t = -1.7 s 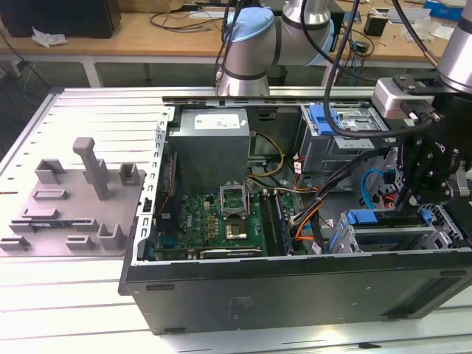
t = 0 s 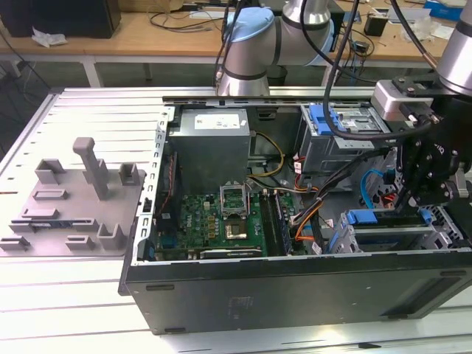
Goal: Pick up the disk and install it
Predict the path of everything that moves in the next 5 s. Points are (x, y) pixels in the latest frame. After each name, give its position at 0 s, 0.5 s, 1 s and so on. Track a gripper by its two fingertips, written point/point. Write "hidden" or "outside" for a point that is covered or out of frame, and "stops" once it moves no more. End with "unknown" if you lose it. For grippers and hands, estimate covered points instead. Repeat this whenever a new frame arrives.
gripper: (403, 209)/(405, 213) (403, 209)/(405, 213) (404, 208)/(406, 212) (403, 208)/(406, 212) (400, 201)/(410, 219) (407, 191)/(418, 209) (410, 183)/(422, 202) (412, 180)/(423, 199) (412, 181)/(423, 199) (412, 181)/(423, 199) (410, 177)/(421, 195)

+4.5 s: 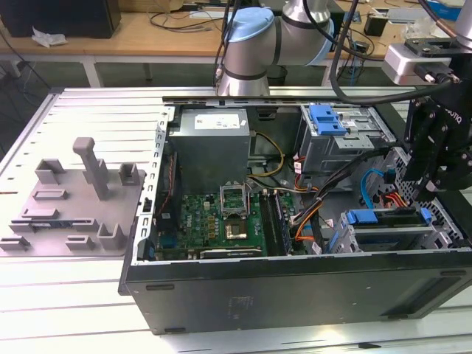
gripper: (412, 181)/(423, 199) (410, 177)/(421, 195) (410, 173)/(423, 187) (401, 158)/(413, 170) (397, 152)/(409, 163) (394, 153)/(406, 163) (392, 153)/(403, 164) (389, 154)/(401, 164) (387, 156)/(398, 167) (389, 161)/(401, 172) (391, 164)/(402, 175)

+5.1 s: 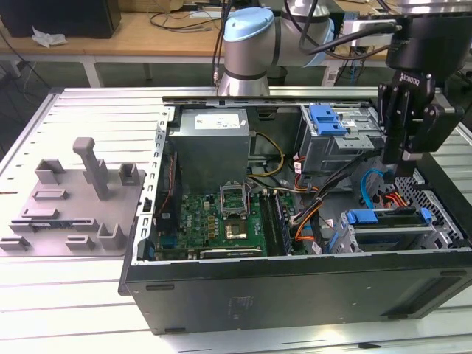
gripper: (391, 164)/(402, 175) (390, 164)/(401, 176) (389, 165)/(399, 176) (388, 165)/(399, 176) (387, 166)/(398, 178) (387, 167)/(398, 179) (388, 170)/(396, 179) (388, 171)/(396, 179) (389, 173)/(396, 182) (389, 174)/(396, 183) (391, 179)/(393, 181)

